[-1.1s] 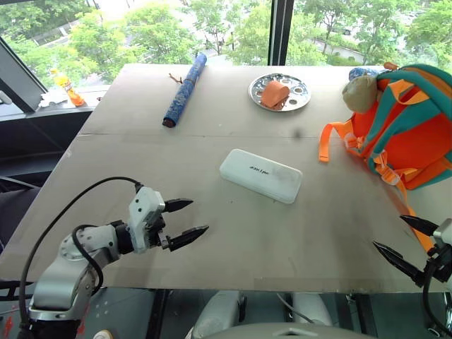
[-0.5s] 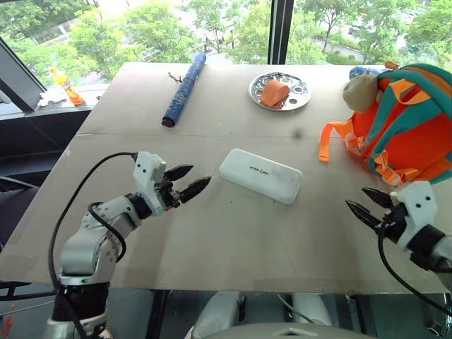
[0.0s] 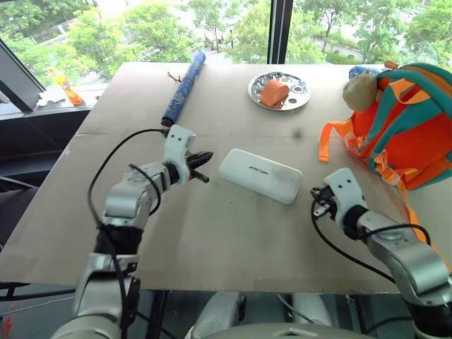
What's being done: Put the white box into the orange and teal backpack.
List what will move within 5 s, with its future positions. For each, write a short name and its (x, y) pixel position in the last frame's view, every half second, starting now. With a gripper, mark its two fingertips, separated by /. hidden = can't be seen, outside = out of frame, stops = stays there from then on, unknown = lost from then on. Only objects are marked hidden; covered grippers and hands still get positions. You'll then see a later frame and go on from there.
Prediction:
white box: (261, 176) (258, 182) (256, 187) (254, 187) (244, 187) (248, 186) (243, 155) (240, 129) (254, 111) (279, 125) hidden
orange and teal backpack: (407, 127) (407, 127) (407, 127) (407, 127) (407, 127) (407, 127) (407, 127) (397, 125) (381, 137) (374, 155) (373, 154)
beige plush zipper charm: (360, 94) (360, 94) (360, 94) (360, 94) (360, 94) (360, 94) (360, 94) (344, 100) (322, 133) (324, 173) (315, 179)
left gripper: (210, 153)/(214, 153) (212, 174)/(215, 173) (210, 194)/(213, 193) (216, 189)/(220, 187) (232, 189)/(236, 185) (233, 190)/(237, 186) (229, 162)/(232, 157) (228, 139)/(230, 133) (237, 123)/(240, 118) (271, 138)/(276, 138) (313, 142)/(318, 146)
right gripper: (313, 189)/(310, 191) (303, 181)/(301, 184) (299, 176)/(297, 179) (295, 176)/(293, 179) (291, 175)/(287, 180) (313, 167)/(302, 182) (373, 148)/(370, 155) (354, 119)/(349, 123) (353, 143)/(348, 147) (370, 167)/(365, 172) (354, 169)/(349, 173)

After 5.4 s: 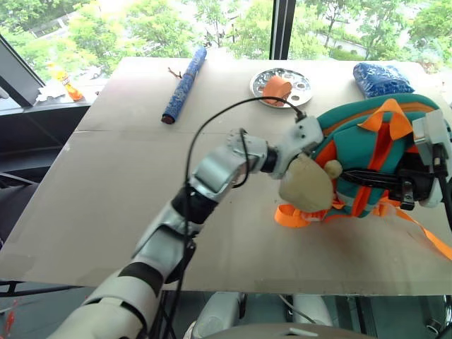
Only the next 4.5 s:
orange and teal backpack: (373, 154) (363, 153) (350, 150) (349, 150) (339, 140) (328, 137) (342, 132) (359, 113) (359, 121) (361, 126)
beige plush zipper charm: (308, 184) (294, 151) (274, 118) (280, 146) (258, 134) (243, 185) (258, 184) (270, 136) (276, 141) (278, 150)
left gripper: (346, 146)/(351, 153) (316, 135)/(320, 146) (268, 120)/(270, 137) (290, 141)/(295, 161) (267, 132)/(273, 145) (249, 183)/(253, 195) (264, 183)/(268, 195) (276, 135)/(282, 144) (247, 161)/(262, 181) (198, 182)/(217, 203)
right gripper: (342, 170)/(336, 174) (343, 164)/(338, 168) (345, 157)/(340, 161) (338, 157)/(333, 160) (346, 126)/(341, 129) (356, 121)/(352, 125) (374, 103)/(370, 107) (383, 94)/(379, 97) (381, 155)/(348, 177) (405, 192)/(379, 222)

